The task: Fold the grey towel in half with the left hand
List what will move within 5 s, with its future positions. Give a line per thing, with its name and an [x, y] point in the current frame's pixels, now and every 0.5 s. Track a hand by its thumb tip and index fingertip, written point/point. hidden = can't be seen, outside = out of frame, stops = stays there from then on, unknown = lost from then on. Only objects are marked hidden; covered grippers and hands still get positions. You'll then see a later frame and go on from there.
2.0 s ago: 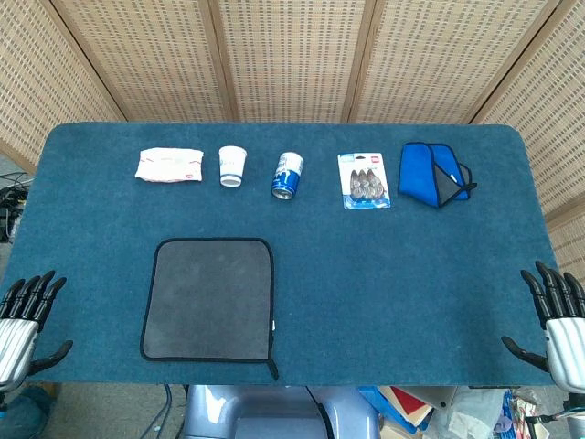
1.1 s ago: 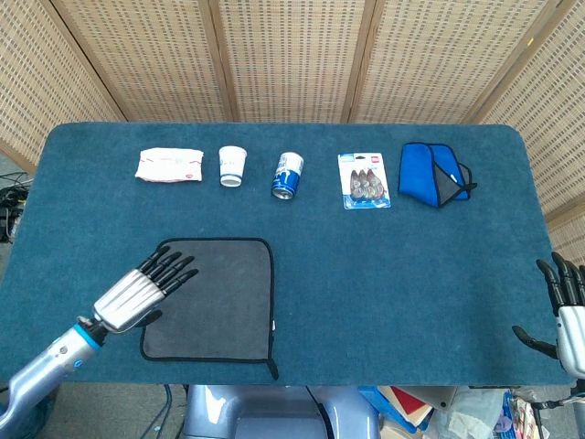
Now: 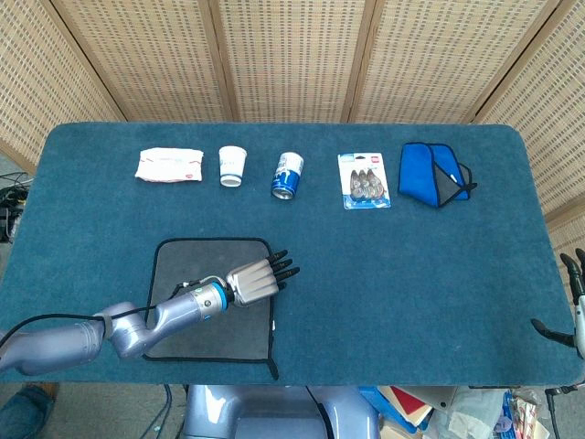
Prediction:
grey towel with green underside: [209, 300] [209, 300] [209, 300] [209, 300] [208, 300] [207, 300] [202, 299] [192, 298] [185, 299] [181, 299] [180, 299]
left robot hand: [285, 285]/[299, 269] [289, 294]/[303, 278] [289, 299]/[304, 284] [281, 298]/[302, 281] [278, 298]/[303, 279] [272, 296]/[298, 276] [249, 290]/[273, 266] [211, 291]/[232, 264] [191, 294]/[212, 265] [180, 294]/[201, 264] [172, 291]/[193, 261]

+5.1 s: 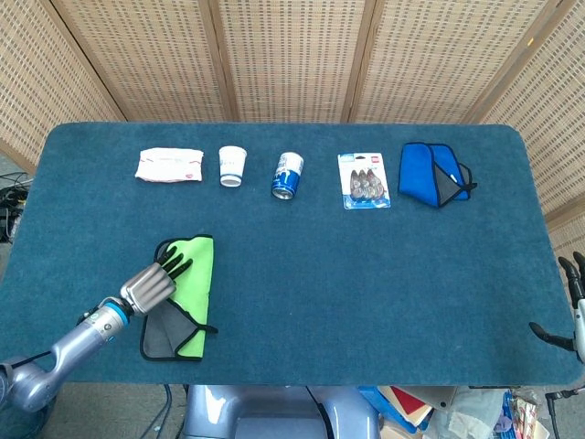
left robot hand: [170, 291]/[192, 260] [165, 290]/[186, 260] [165, 294]/[186, 273] [203, 305]/[213, 285] [209, 316]/[224, 296] [207, 317]/[222, 296] [202, 316]/[219, 296] [199, 318]/[218, 298] [190, 322]/[212, 299] [176, 328]/[200, 303] [161, 333]/[185, 309]

